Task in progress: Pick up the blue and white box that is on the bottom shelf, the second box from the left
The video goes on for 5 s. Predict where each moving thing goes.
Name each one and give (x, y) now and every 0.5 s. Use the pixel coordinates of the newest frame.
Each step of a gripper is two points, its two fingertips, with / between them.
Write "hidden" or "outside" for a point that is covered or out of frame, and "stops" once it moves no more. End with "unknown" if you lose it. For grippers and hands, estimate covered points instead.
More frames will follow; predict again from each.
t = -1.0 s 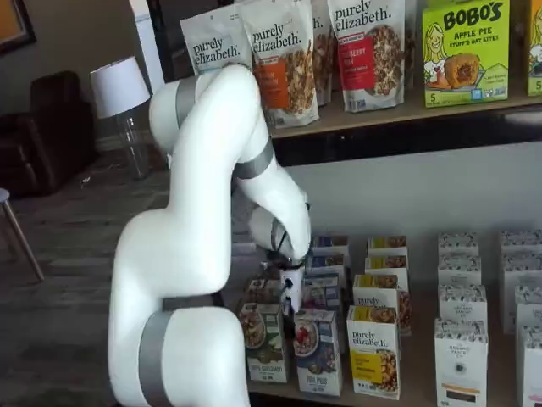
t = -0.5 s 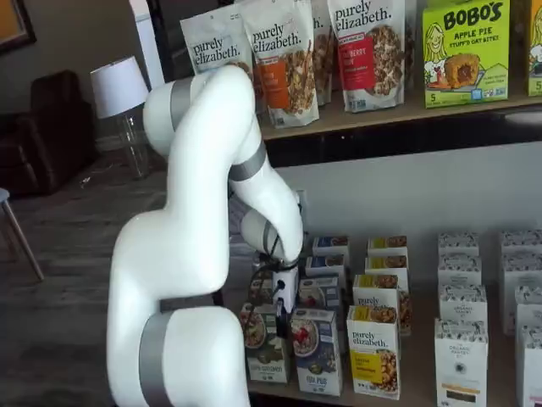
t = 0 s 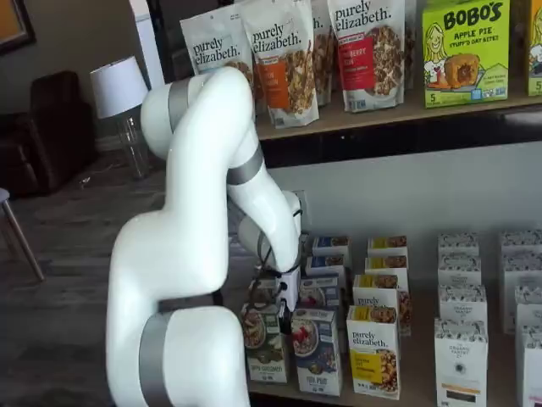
gripper: (286, 330)/(292, 300) (293, 329)/(300, 299) (299, 331)/(305, 301) (303, 330)/(308, 301) (306, 332)/(311, 304) (306, 336)/(311, 309) (305, 340)/(310, 313) (306, 340)/(311, 315) (307, 338)/(311, 318) (307, 337)/(311, 320) (308, 336)/(311, 322)

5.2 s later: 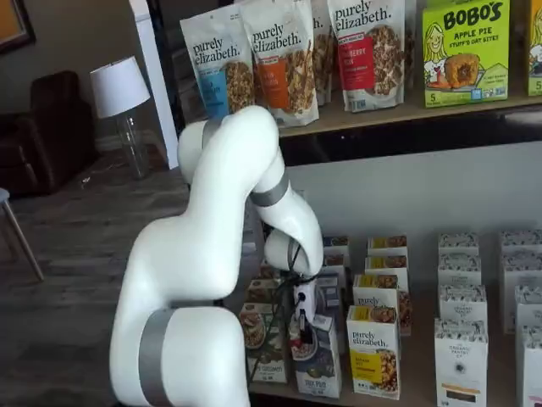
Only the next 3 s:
blue and white cereal box: (315, 355) (309, 359) (295, 351) (282, 343) (268, 333) (259, 312) (254, 299)
gripper: (307, 337)/(309, 323) (301, 340)/(304, 325) (288, 341)/(291, 326) (274, 331)/(278, 316) (257, 311)/(263, 295) (247, 289)/(253, 274) (242, 273)/(249, 258)

